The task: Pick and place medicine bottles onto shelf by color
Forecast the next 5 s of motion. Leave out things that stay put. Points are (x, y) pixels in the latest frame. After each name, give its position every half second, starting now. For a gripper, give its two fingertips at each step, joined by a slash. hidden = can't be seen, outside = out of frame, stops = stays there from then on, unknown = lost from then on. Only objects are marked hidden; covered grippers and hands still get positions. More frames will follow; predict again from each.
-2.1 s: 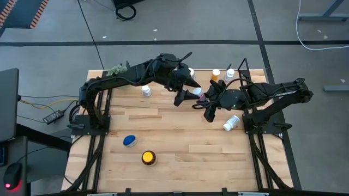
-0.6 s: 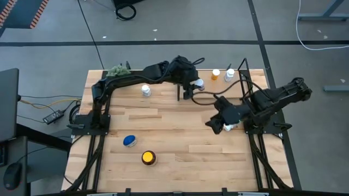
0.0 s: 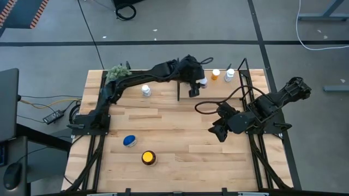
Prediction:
robot's left gripper: (203, 78)/(204, 84) (202, 83)/(203, 89) (204, 84)/(204, 90) (201, 83)/(202, 89) (202, 82)/(203, 89) (201, 83)/(203, 90) (200, 84)/(202, 91) (200, 82)/(202, 92) (192, 79)/(194, 89) (189, 70)/(191, 77) (170, 80)/(170, 81)
robot's right gripper: (209, 131)/(213, 125) (209, 131)/(213, 125) (208, 130)/(213, 125) (208, 130)/(213, 126) (208, 129)/(213, 125) (207, 129)/(212, 124) (207, 127)/(212, 122) (207, 127)/(212, 122) (210, 124)/(214, 119) (213, 124)/(213, 124) (198, 122)/(198, 122)

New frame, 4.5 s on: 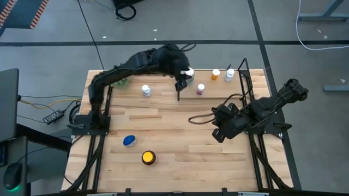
small pink bottle with white cap: (200, 89) hidden hidden hidden (200, 89) (201, 87) (201, 87) (201, 84) (202, 79) stops
robot's left gripper: (189, 70)/(191, 77) (170, 80)/(170, 81) (157, 78)/(157, 78) (154, 80)/(154, 81) stops
robot's right gripper: (213, 124)/(213, 124) (198, 122)/(198, 122) (196, 102)/(196, 102) (198, 95)/(198, 95) (200, 91)/(200, 91) (201, 90)/(201, 90) (200, 92)/(200, 92) (200, 89)/(200, 89) (202, 84)/(202, 84) (203, 81)/(203, 81) (198, 86)/(198, 86)

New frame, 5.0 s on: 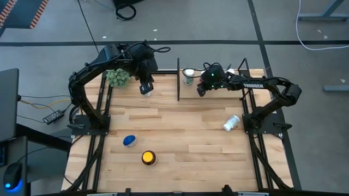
robot's left gripper: (153, 81)/(153, 81) (154, 81)/(154, 81) (155, 82)/(155, 82) (155, 83)/(155, 83) (155, 83)/(155, 83) (154, 83)/(154, 84) (154, 83)/(154, 83) (154, 79)/(155, 81) (145, 79)/(148, 86) (146, 82)/(146, 91) (144, 85)/(144, 94)
robot's right gripper: (198, 86)/(198, 86) (192, 80)/(192, 80) (191, 81)/(191, 81) (192, 80)/(192, 80) (189, 82)/(189, 82) (188, 79)/(188, 79) (187, 82)/(187, 82) (200, 98)/(200, 98) (208, 117)/(208, 117) (209, 125)/(210, 123) (208, 125)/(210, 123)

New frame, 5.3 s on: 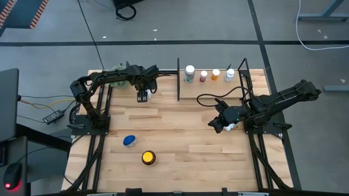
white medicine bottle: (148, 93) (151, 96) (151, 96) (151, 95) (150, 95) (150, 96) (150, 96) (150, 99) (157, 103) (173, 107) (188, 112)
robot's left gripper: (144, 88)/(144, 95) (149, 98)/(149, 99) (151, 97)/(151, 98) (149, 87)/(149, 90) (150, 87)/(146, 95) (151, 90)/(147, 97) (151, 92)/(147, 100) (150, 94)/(148, 100) (158, 99)/(157, 106) (172, 101)/(172, 109) (186, 106)/(186, 114)
robot's right gripper: (208, 125)/(210, 123) (208, 125)/(210, 124) (209, 126)/(210, 124) (209, 126)/(210, 124) (208, 123)/(210, 122) (208, 122)/(209, 120) (208, 123)/(210, 121) (208, 123)/(210, 121) (208, 123)/(209, 121) (209, 127)/(211, 125) (206, 121)/(207, 117)

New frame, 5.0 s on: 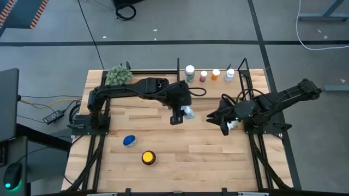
white medicine bottle: (188, 112) (189, 115) (187, 115) (187, 115) (188, 112) (192, 102) (196, 98) (194, 93) (192, 89) stops
robot's left gripper: (186, 106)/(186, 114) (188, 108)/(187, 116) (187, 109)/(186, 117) (188, 110)/(186, 118) (184, 104)/(183, 113) (170, 84)/(171, 94) (160, 72)/(162, 81) (156, 72)/(158, 81) (151, 66)/(154, 75) stops
robot's right gripper: (206, 121)/(207, 117) (195, 121)/(196, 111) (187, 119)/(190, 109) (187, 118)/(188, 112) (188, 118)/(189, 112) (190, 103)/(194, 98) (196, 99)/(200, 96) (191, 94)/(195, 91) (191, 89)/(195, 86) stops

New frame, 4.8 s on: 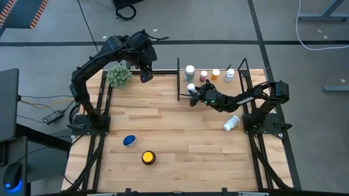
robot's left gripper: (151, 65)/(153, 73) (151, 65)/(153, 73) (151, 65)/(153, 73) (151, 66)/(153, 74) (150, 67)/(153, 74) (149, 71)/(152, 78) (150, 85)/(152, 93) (151, 117)/(147, 126) (149, 141)/(145, 151) (148, 151)/(143, 162) (150, 154)/(146, 165)
robot's right gripper: (189, 90)/(194, 87) (189, 91)/(194, 88) (189, 89)/(193, 86) (189, 88)/(194, 86) (185, 85)/(191, 82) (189, 87)/(195, 82) (193, 96)/(198, 92) (195, 129)/(197, 125) (199, 139)/(200, 134) (204, 147)/(206, 143) (207, 150)/(209, 148)

